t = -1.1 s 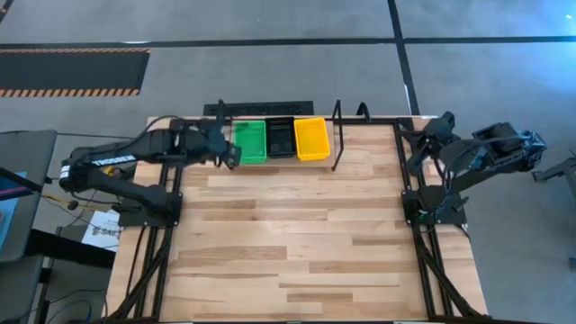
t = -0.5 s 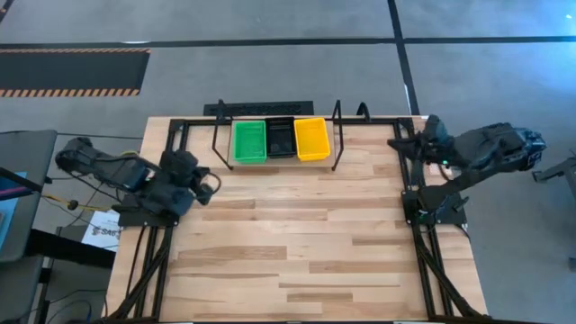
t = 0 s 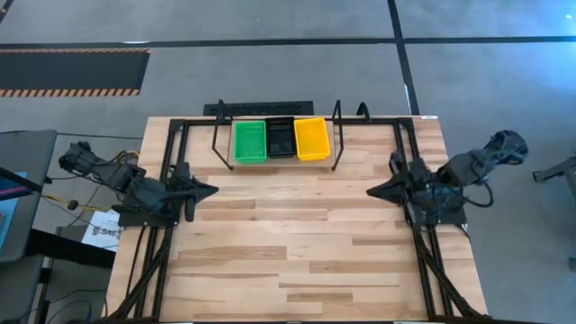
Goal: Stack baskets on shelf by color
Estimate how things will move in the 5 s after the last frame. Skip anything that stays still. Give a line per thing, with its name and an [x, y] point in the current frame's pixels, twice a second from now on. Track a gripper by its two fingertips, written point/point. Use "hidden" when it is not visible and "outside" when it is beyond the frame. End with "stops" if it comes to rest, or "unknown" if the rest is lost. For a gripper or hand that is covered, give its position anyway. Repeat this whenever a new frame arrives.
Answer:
robot's left gripper: [219, 190]/[219, 190] [215, 177]/[215, 177] [212, 180]/[212, 180] [219, 187]/[219, 187] [219, 184]/[219, 184] [219, 195]/[219, 195] [219, 199]/[219, 199] [223, 202]/[223, 202] [224, 200]/[224, 200] stops
robot's right gripper: [371, 191]/[371, 191] [364, 194]/[364, 194] [384, 178]/[384, 178] [380, 186]/[380, 186] [374, 176]/[374, 176] [365, 203]/[365, 201] [368, 205]/[367, 202] [368, 205]/[367, 202] [364, 194]/[364, 191] [364, 182]/[364, 179] [362, 195]/[362, 193]

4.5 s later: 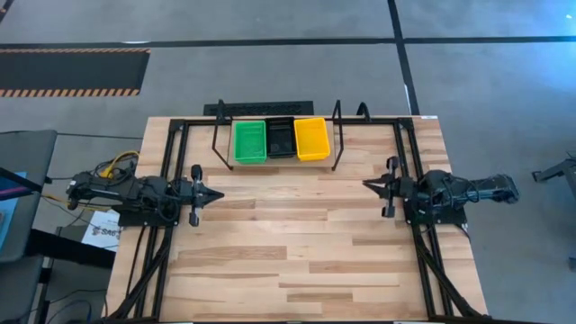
robot's right gripper: [364, 182]/[364, 179] [362, 195]/[362, 193] [360, 186]/[360, 184] stops

